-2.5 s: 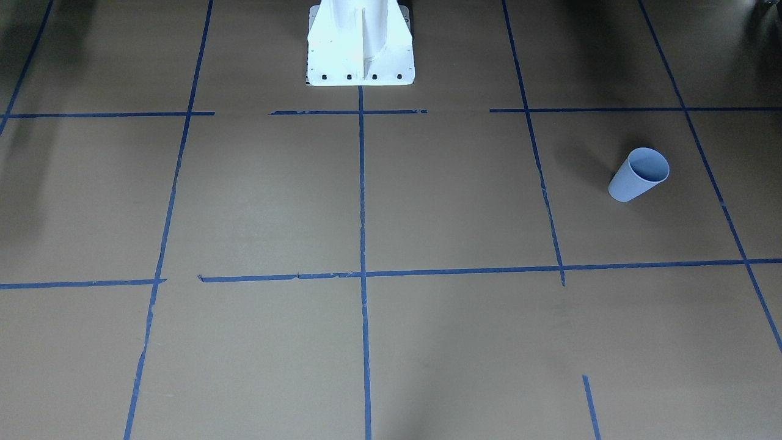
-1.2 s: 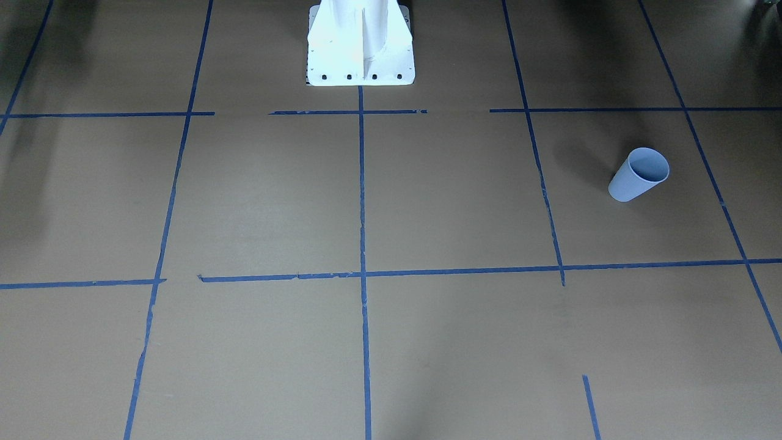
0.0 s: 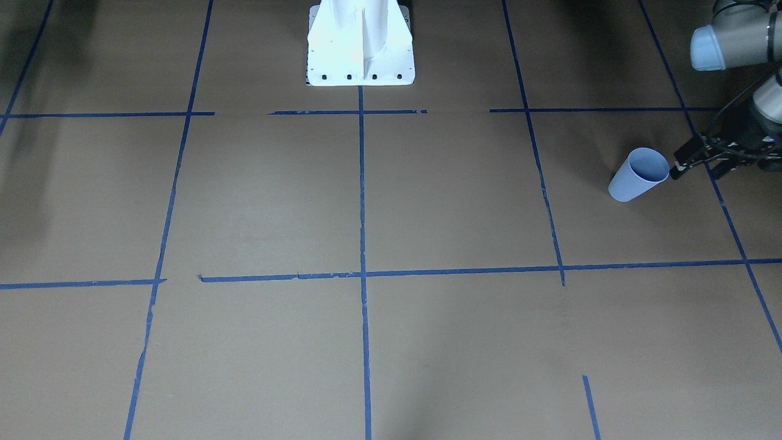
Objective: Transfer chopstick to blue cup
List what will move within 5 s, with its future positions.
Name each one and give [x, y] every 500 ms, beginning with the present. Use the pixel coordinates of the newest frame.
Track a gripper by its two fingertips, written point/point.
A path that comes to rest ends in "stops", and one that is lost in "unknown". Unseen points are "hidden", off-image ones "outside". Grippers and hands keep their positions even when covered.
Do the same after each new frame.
blue cup: [638, 175] [638, 175] [638, 175] [633, 177] [614, 180] [538, 186] [470, 188] [429, 184] [388, 180] [366, 177] [366, 176]
robot's left gripper: [716, 176]/[676, 176] [688, 170]/[650, 170] [676, 171]/[642, 171] [655, 175]/[653, 175] [640, 182]/[638, 182] [556, 196]/[554, 196] [430, 187]/[428, 187] [392, 180]/[390, 180] [388, 179]/[386, 179] [387, 176]/[385, 176] [394, 175]/[376, 174]

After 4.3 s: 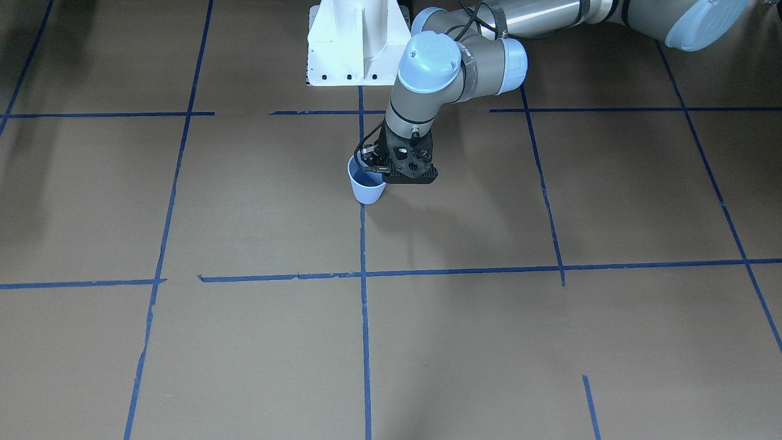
robot's left gripper: [387, 177]/[385, 177] [387, 176]/[384, 176] [407, 173]/[372, 171] [494, 176]/[448, 170] [670, 184]/[622, 176] outside/[761, 153] outside/[777, 143] stops

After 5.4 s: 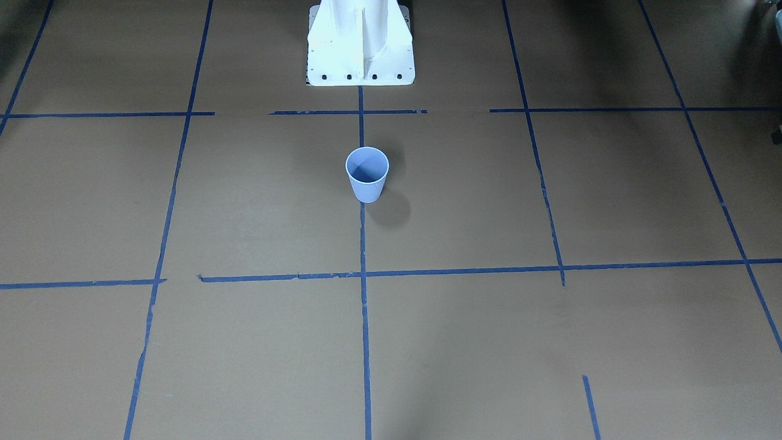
pink chopstick: hidden hidden hidden hidden hidden hidden [29, 185] [132, 169] [235, 154] [314, 153] [344, 159]
robot's right gripper: outside outside outside outside outside outside outside [120, 220]/[116, 221] [237, 178]/[233, 179] [320, 168]/[315, 168] [357, 180]/[352, 180]

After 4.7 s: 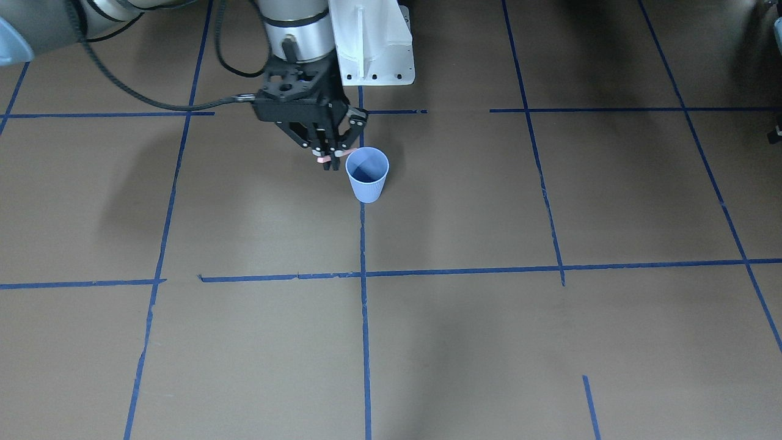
pink chopstick: [338, 154] [347, 161] [355, 169] stops
robot's right gripper: [338, 171]/[333, 171] [361, 184]/[356, 184] [365, 184]/[361, 184] [363, 186]/[358, 186] [370, 189]/[346, 188] [365, 196]/[315, 196] [267, 232]/[213, 236] [106, 250]/[48, 261] outside outside outside

